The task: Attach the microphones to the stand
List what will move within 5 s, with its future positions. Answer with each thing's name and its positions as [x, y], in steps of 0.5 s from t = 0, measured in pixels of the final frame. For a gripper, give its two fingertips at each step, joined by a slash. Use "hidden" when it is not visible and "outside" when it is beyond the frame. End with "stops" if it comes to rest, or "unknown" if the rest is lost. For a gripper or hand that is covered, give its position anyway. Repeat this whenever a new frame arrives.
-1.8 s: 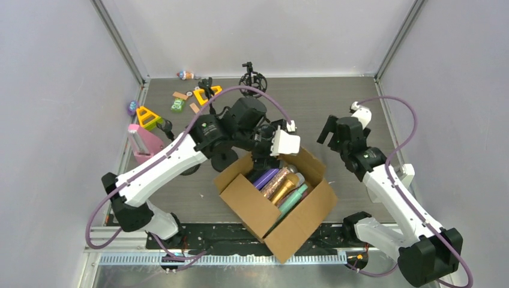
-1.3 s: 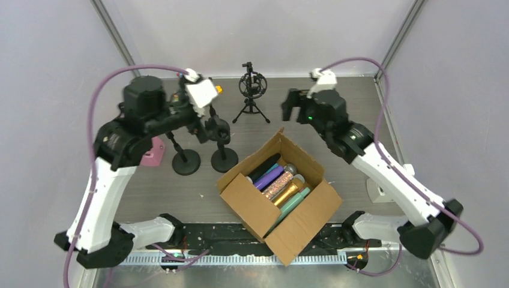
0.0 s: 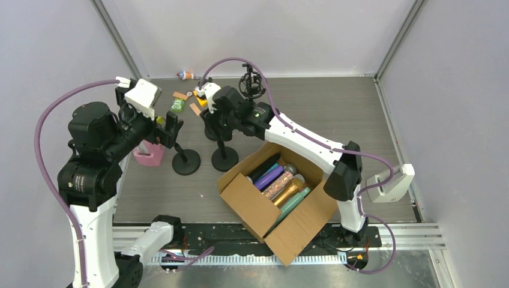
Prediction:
cardboard box: [278, 196] [278, 196] [278, 196] [278, 196] [278, 196] [278, 196] [278, 196] [278, 196] [278, 196] [278, 194] [268, 192]
black round-base microphone stand: [222, 146] [254, 134] [276, 121] [290, 107] [302, 95] stops
robot's left gripper: [153, 103]/[183, 119] [152, 104]/[182, 120] [155, 105]/[185, 122] [161, 109]/[189, 127] [163, 112]/[190, 131] [164, 113]/[190, 133] [172, 122]/[195, 144] [209, 156]/[220, 178] [236, 157]/[242, 180] [242, 156]/[247, 168] [236, 164]/[237, 165]
robot's right gripper: [210, 132]/[219, 124] [239, 125]/[249, 118] [276, 106]/[286, 102] [298, 79]/[309, 78] [300, 77]/[310, 76] [299, 73]/[322, 74] [284, 99]/[309, 96] [287, 148]/[309, 140] [296, 157]/[310, 152] [299, 151]/[303, 149] [284, 142]/[286, 141]

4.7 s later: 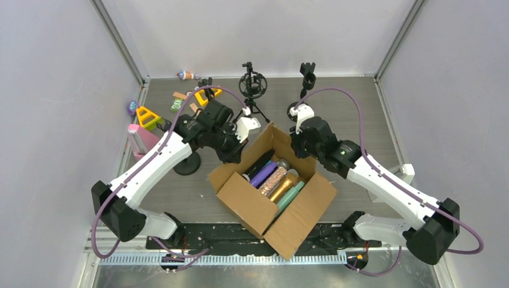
cardboard box: [272, 190] [265, 194] [254, 200] [248, 202] [247, 202] [247, 202] [242, 201] [244, 197] [247, 195] stops
glittery rose-gold microphone: [266, 188] [259, 194] [246, 198] stops
gold microphone: [278, 193] [270, 199] [258, 202] [254, 202] [254, 202] [254, 202] [254, 202] [257, 199] stops
purple microphone: [256, 182] [248, 191] [235, 195] stops
black microphone with white band: [252, 172] [241, 183] [228, 185] [223, 187] stops
mint green microphone: [283, 203] [279, 204] [267, 209] [263, 210] [262, 210] [262, 210] [262, 210] [266, 205] [267, 202] stops
robot's left gripper: [240, 161]/[240, 161] [235, 174]/[235, 175] [227, 170]/[229, 196] [227, 144]/[235, 171] [220, 143]/[228, 171] [222, 140]/[230, 168] [222, 140]/[230, 168] [224, 140]/[232, 168] [228, 130]/[238, 157] [225, 125]/[236, 152] [225, 121]/[237, 149]
robot's right gripper: [292, 145]/[296, 144] [277, 142]/[279, 140] [263, 150]/[264, 149] [247, 156]/[260, 141] [267, 140]/[290, 132] [272, 178]/[295, 171] [262, 198]/[283, 191] [276, 182]/[282, 180] [269, 183]/[283, 175] [263, 184]/[281, 173] [262, 179]/[283, 167]

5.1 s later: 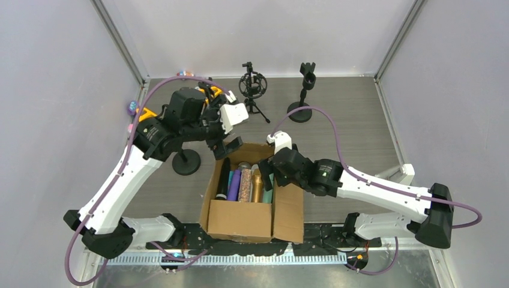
glittery rose-gold microphone: [245, 197] [245, 197] [244, 197] [243, 197] [243, 197] [243, 197] [242, 196] [241, 195] [237, 195] stops
black microphone with white band: [222, 189] [222, 189] [222, 189] [220, 189] [220, 189] [220, 189] [220, 189] [218, 186] [214, 185] [211, 187] [211, 189]
mint green microphone: [266, 200] [266, 200] [266, 200] [265, 198] [265, 198] [265, 198] [265, 198] [264, 196] [262, 193] stops
robot's left gripper: [229, 120]/[239, 147] [242, 126]/[244, 154] [241, 126]/[242, 148] [238, 132]/[238, 132] [232, 129]/[233, 155] [239, 129]/[239, 154] [238, 143]/[238, 146] [235, 142]/[235, 142] [223, 141]/[223, 141] stops
robot's right gripper: [263, 179]/[284, 168] [266, 186]/[286, 177] [271, 189]/[283, 183] [271, 184]/[278, 180] [263, 178]/[273, 172] [264, 181]/[278, 174] [265, 185]/[279, 178] [265, 179]/[278, 172] [240, 196]/[250, 184] [229, 214]/[235, 204] [244, 257]/[247, 250]

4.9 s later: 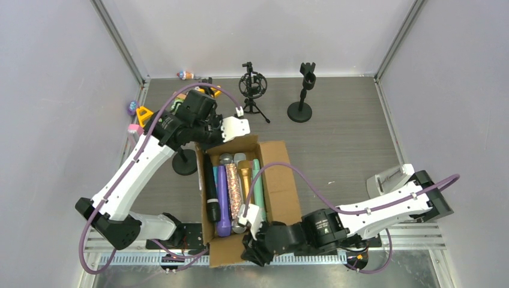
cardboard box: [246, 197] [246, 195] [245, 202] [244, 209] stops
glittery rose-gold microphone: [235, 197] [234, 197] [235, 194] [234, 202] [231, 203] [231, 203] [231, 203] [231, 203] [236, 199] [262, 190] [300, 178]
black microphone with white band: [211, 189] [209, 189] [210, 191] [210, 203] [209, 205] stops
robot's left gripper: [221, 141]/[221, 142] [219, 143]/[220, 144] [219, 144]/[219, 145] [217, 150]/[217, 151] stops
robot's right gripper: [242, 255]/[245, 247] [248, 244]/[253, 237] [239, 195]/[252, 187] [232, 198]/[248, 188] [225, 201]/[240, 191] [231, 205]/[247, 195] [224, 214]/[239, 204] [225, 211]/[238, 202] [228, 208]/[238, 201] [266, 192]/[277, 187] [301, 179]/[313, 177]

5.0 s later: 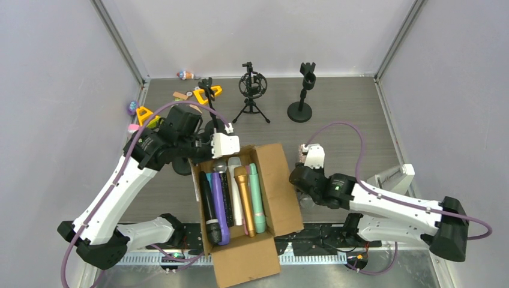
glittery rose-gold microphone: [304, 177] [295, 174] [293, 175] stops
gold microphone: [245, 200] [245, 200] [245, 200] [245, 200] [245, 200] [243, 202] [241, 201] [265, 187] [307, 165] [303, 168] [301, 173]
robot's right gripper: [300, 179]/[311, 178] [287, 176]/[297, 175] [282, 172]/[305, 169] [277, 145]/[303, 138] [245, 190]/[269, 174] [235, 207]/[250, 197] [233, 207]/[244, 201] [254, 185]/[264, 180] [304, 170]/[314, 169] [298, 170]/[307, 169] [294, 175]/[307, 174]

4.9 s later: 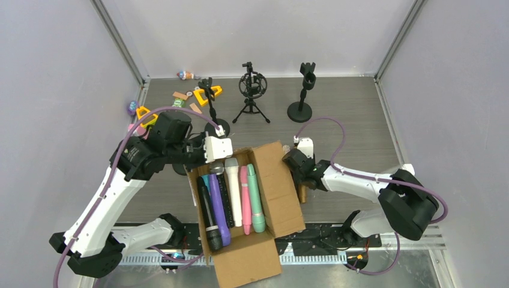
purple microphone: [219, 210] [219, 210] [219, 210] [223, 206] [244, 193] [302, 166] [316, 166] [313, 173] stops
robot's right gripper: [294, 174]/[306, 174] [282, 154]/[304, 152] [222, 204]/[239, 192] [212, 205]/[225, 196] [227, 193]/[235, 188] [306, 152]/[316, 152] [308, 163]/[316, 163] [302, 166]/[318, 165] [276, 143]/[294, 139] [216, 213]/[231, 198] [205, 215]/[218, 202]

